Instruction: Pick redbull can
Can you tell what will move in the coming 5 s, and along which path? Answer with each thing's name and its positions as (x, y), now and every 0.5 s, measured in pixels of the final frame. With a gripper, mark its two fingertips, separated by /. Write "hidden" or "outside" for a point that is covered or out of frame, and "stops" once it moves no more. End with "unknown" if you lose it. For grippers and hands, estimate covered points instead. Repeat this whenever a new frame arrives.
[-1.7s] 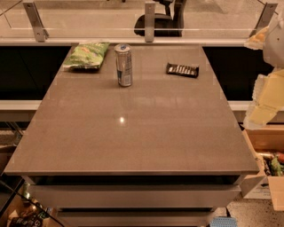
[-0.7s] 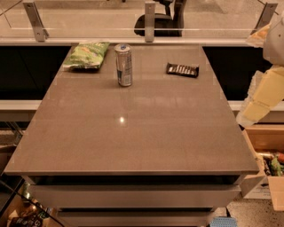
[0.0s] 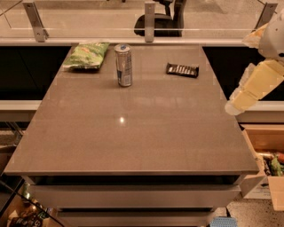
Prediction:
robot gripper: (230, 110)/(244, 41) (220, 104)/(244, 41) (212, 99)/(242, 41) (204, 96)/(240, 40) (194, 92)/(235, 41) (183, 87)/(226, 41) (170, 82)/(213, 40) (161, 80)/(201, 40) (152, 78)/(191, 41) (143, 76)/(181, 42) (137, 74)/(173, 42)

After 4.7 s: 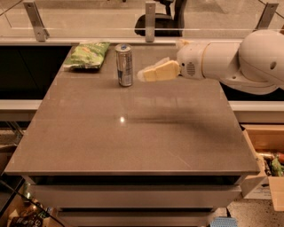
silver Red Bull can: (124, 65) (124, 65) (124, 65) (124, 65) (124, 65) (124, 65) (123, 65) (122, 65) (120, 66) (120, 64) (121, 59)
robot gripper: (141, 76)/(177, 43) (135, 73)/(170, 41) (129, 71)/(163, 40) (122, 70)/(154, 39) (114, 72)/(144, 39) (108, 73)/(136, 39) (107, 69)/(128, 43) (108, 62)/(121, 47) (108, 60)/(119, 47) (108, 59)/(119, 46) (108, 53)/(119, 41)

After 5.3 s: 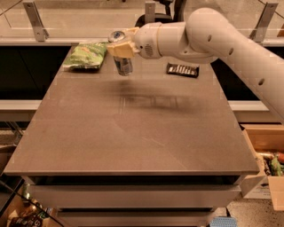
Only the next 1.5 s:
silver Red Bull can: (121, 53) (123, 42) (127, 33) (129, 33)
robot gripper: (109, 47)/(119, 34) (112, 38)/(122, 22) (115, 29)/(126, 12) (116, 30)/(127, 10)

